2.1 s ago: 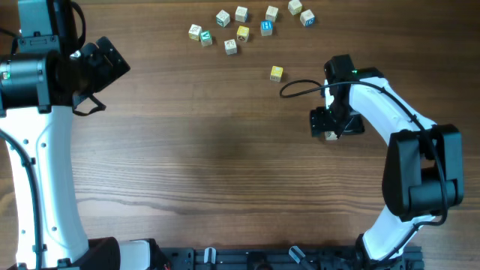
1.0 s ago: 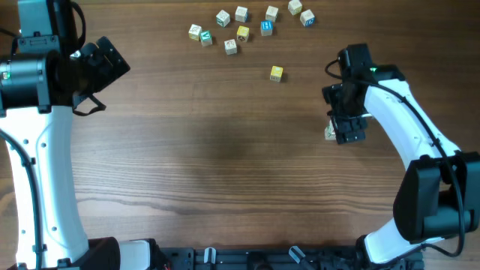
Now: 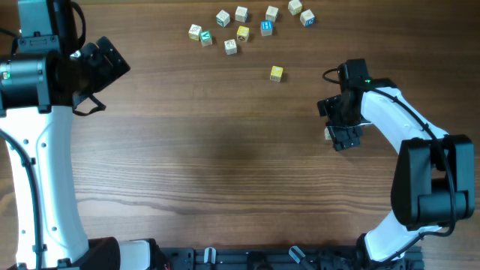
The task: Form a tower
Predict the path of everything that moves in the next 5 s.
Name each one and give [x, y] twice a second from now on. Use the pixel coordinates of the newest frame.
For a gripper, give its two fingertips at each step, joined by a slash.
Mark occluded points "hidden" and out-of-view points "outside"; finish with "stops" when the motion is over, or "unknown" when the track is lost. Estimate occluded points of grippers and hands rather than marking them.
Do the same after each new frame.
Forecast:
robot's right gripper: [324, 117]/[336, 145] [328, 116]/[341, 147] [335, 121]/[338, 151] [332, 122]/[334, 146] [332, 127]/[333, 142] [332, 126]/[333, 139] [332, 130]/[334, 139] [331, 125]/[337, 145] [329, 112]/[352, 140] [315, 120]/[351, 122] [317, 131]/[351, 129]

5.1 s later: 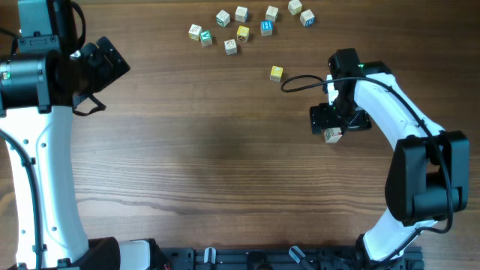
robot's right gripper: [317, 132]/[350, 129] [316, 134]/[345, 131] [319, 134]/[342, 133] [316, 134]/[345, 131] [320, 133]/[344, 131] [325, 133]/[339, 132] [324, 133]/[340, 132] [315, 118]/[350, 118] [358, 105]/[405, 114] [393, 163]/[446, 172] [400, 161]/[453, 174]

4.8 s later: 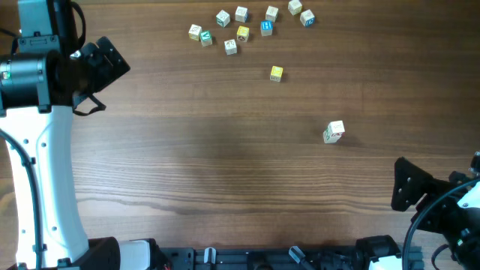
robot's left gripper: [76, 92]/[116, 64] [76, 92]/[116, 64] [76, 92]/[116, 64] [76, 92]/[116, 64] [76, 92]/[116, 64] [76, 92]/[116, 64] [42, 123]/[88, 88] [96, 134]/[139, 129] [109, 143]/[149, 135] [119, 145]/[160, 142] [120, 145]/[160, 142]
robot's right gripper: [399, 161]/[452, 174] [399, 164]/[452, 177] [382, 134]/[435, 134] [352, 135]/[398, 128] [344, 140]/[386, 134] stops

